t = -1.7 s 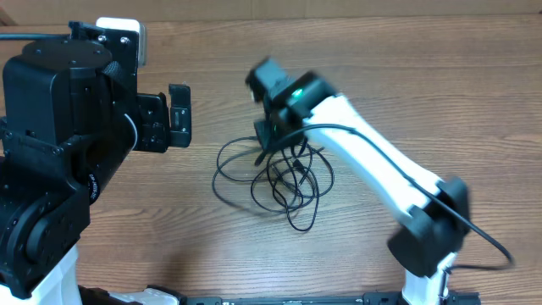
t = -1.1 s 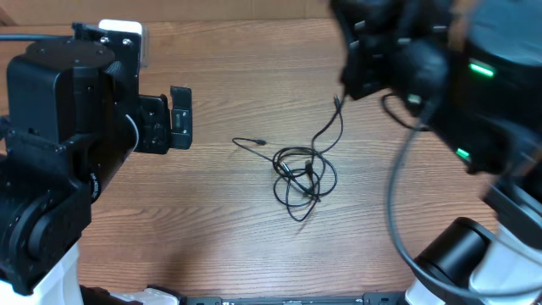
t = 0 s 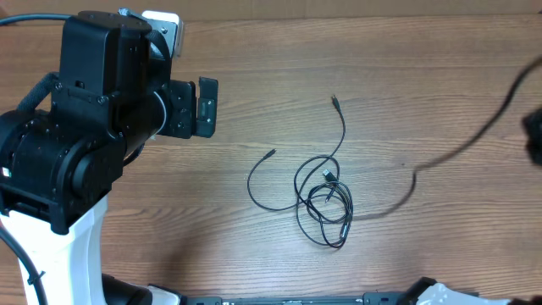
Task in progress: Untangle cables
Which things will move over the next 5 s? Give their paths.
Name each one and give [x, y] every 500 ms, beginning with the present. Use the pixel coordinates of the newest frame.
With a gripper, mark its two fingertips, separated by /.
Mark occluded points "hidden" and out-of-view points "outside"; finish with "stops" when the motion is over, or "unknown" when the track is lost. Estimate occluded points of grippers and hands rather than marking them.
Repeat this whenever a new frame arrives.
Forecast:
thick black cable with silver plug: [406, 191] [406, 199] [403, 199] [405, 206] [410, 214] [416, 219] [419, 222] [419, 222] [419, 222] [393, 178] [363, 127]
black USB cable with large plug: [330, 208] [330, 208] [330, 208] [330, 208] [332, 208] [335, 210] [337, 210] [337, 210] [337, 210] [339, 197] [342, 182]
robot's left gripper: [148, 83]/[213, 92] [151, 85]/[216, 95] [152, 86]/[216, 96] [154, 85]/[217, 96] [158, 84]/[221, 96] [217, 76]/[269, 100] [345, 145]/[359, 184] [392, 219]/[386, 252] [418, 193]/[412, 237] [418, 203]/[417, 234] [412, 164]/[412, 165]
robot's right gripper: outside [352, 53]/[352, 53] [397, 42]/[397, 42] outside outside outside outside outside stops

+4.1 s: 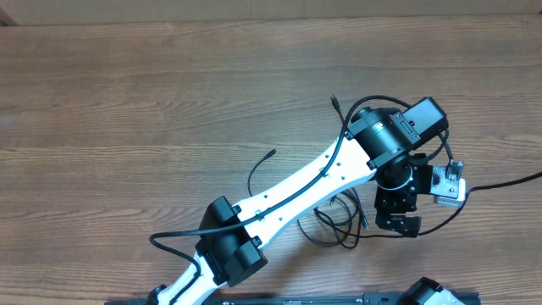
thick black cable with silver plug: [419, 222] [389, 171] [359, 120] [334, 81] [318, 62] [299, 55] [268, 97] [265, 84] [267, 97] [268, 115] [273, 110]
thin black cable with small plugs: [310, 178] [312, 173] [314, 168] stops
black USB cable with large plug: [337, 210] [340, 195] [342, 180] [343, 173] [340, 177] stops
robot's left gripper: [419, 191]/[415, 236] [418, 207]/[418, 229] [409, 133]/[409, 133] outside outside outside [280, 4]/[280, 4] outside outside stops
robot's right gripper: outside outside outside outside [414, 33]/[414, 33] [398, 32]/[429, 33] [361, 37]/[408, 20] [323, 62]/[361, 30] [297, 78]/[320, 33] [280, 81]/[295, 37] [266, 70]/[266, 68]

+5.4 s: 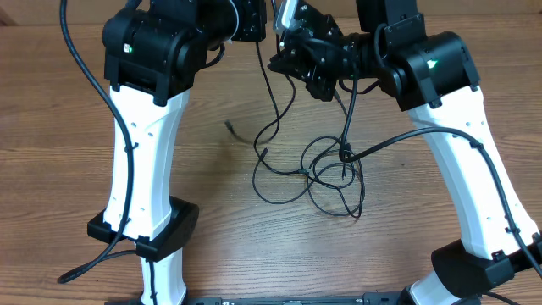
thick black cable with silver plug: [273, 110] [344, 80] [416, 50] [475, 68] [507, 109] [470, 107] [453, 87] hidden [487, 59] [493, 74] [491, 75]
robot's left gripper: [247, 3]/[263, 3] [190, 18]/[243, 12] [146, 39]/[209, 36] [187, 61]/[248, 76] [215, 78]/[277, 104] [214, 77]/[276, 103] [210, 80]/[271, 95] [175, 66]/[241, 81] stops
robot's right gripper: [273, 64]/[273, 64] [303, 41]/[303, 41] outside outside outside [516, 76]/[516, 76] outside outside outside outside [535, 44]/outside

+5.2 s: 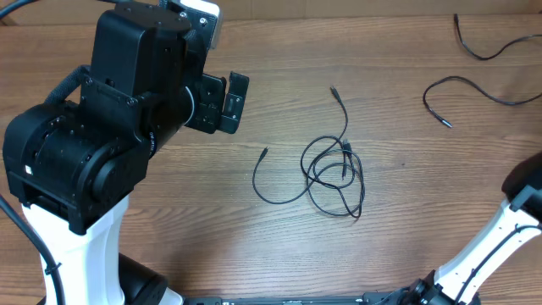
thick black cable with silver plug: [491, 75] [491, 75] [491, 75] [491, 75] [491, 75] [486, 73] [488, 59] [491, 50] stops
robot's right gripper: outside outside [450, 52]/[473, 79] [440, 81]/[444, 115] [450, 61]/[446, 94] [444, 79]/[443, 86] [453, 56]/[453, 56] [540, 35]/[540, 35] outside [473, 15]/[501, 38] [431, 22]/[457, 46]

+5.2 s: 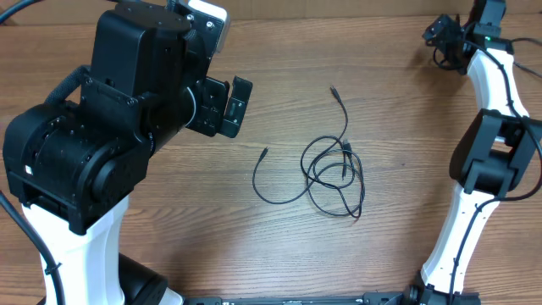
thick black cable with silver plug: [491, 51] [491, 51] [498, 51] [510, 49] [512, 57] [514, 65] [515, 68] [515, 68] hidden hidden [515, 68]
robot's left gripper: [179, 63]/[243, 86] [179, 63]/[243, 86] [179, 63]/[243, 86] [181, 58]/[245, 82] [190, 58]/[254, 83] [191, 59]/[254, 84] [190, 59]/[253, 84] [187, 39]/[253, 63] [185, 37]/[252, 62] [193, 42]/[256, 67] [191, 54]/[253, 79]
robot's right gripper: [428, 31]/[453, 54] [436, 46]/[436, 46] [465, 37]/[465, 37] outside outside [540, 98]/outside outside [380, 94]/[401, 79] [355, 49]/outside [388, 53]/outside [381, 68]/[437, 28]

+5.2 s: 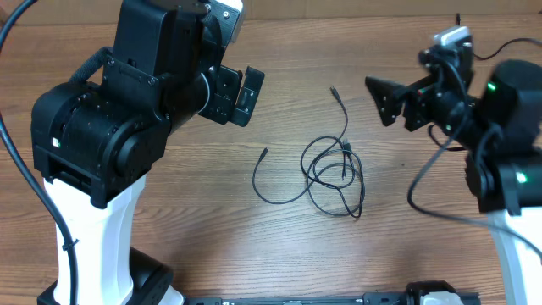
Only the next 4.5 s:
thin black cable with small plugs: [315, 165] [315, 165] [315, 165] [315, 165] [309, 162] [290, 134] [305, 115] [321, 136] [321, 172] [322, 186]
black USB cable with large plug: [338, 180] [338, 180] [338, 180] [338, 180] [333, 161] [340, 100] [370, 69] [385, 68] [383, 68] [443, 55]
robot's left gripper: [192, 53]/[254, 78] [194, 54]/[255, 79] [193, 55]/[255, 80] [195, 56]/[256, 81] [204, 59]/[261, 83] [204, 59]/[261, 84] [204, 58]/[262, 82] [205, 53]/[263, 78] [209, 55]/[267, 79] [208, 58]/[266, 83]
robot's right gripper: [368, 81]/[413, 59] [333, 141]/[360, 131] [325, 177]/[349, 167] [336, 202]/[338, 202] [328, 158]/[328, 158] [364, 27]/[364, 27] outside outside outside outside

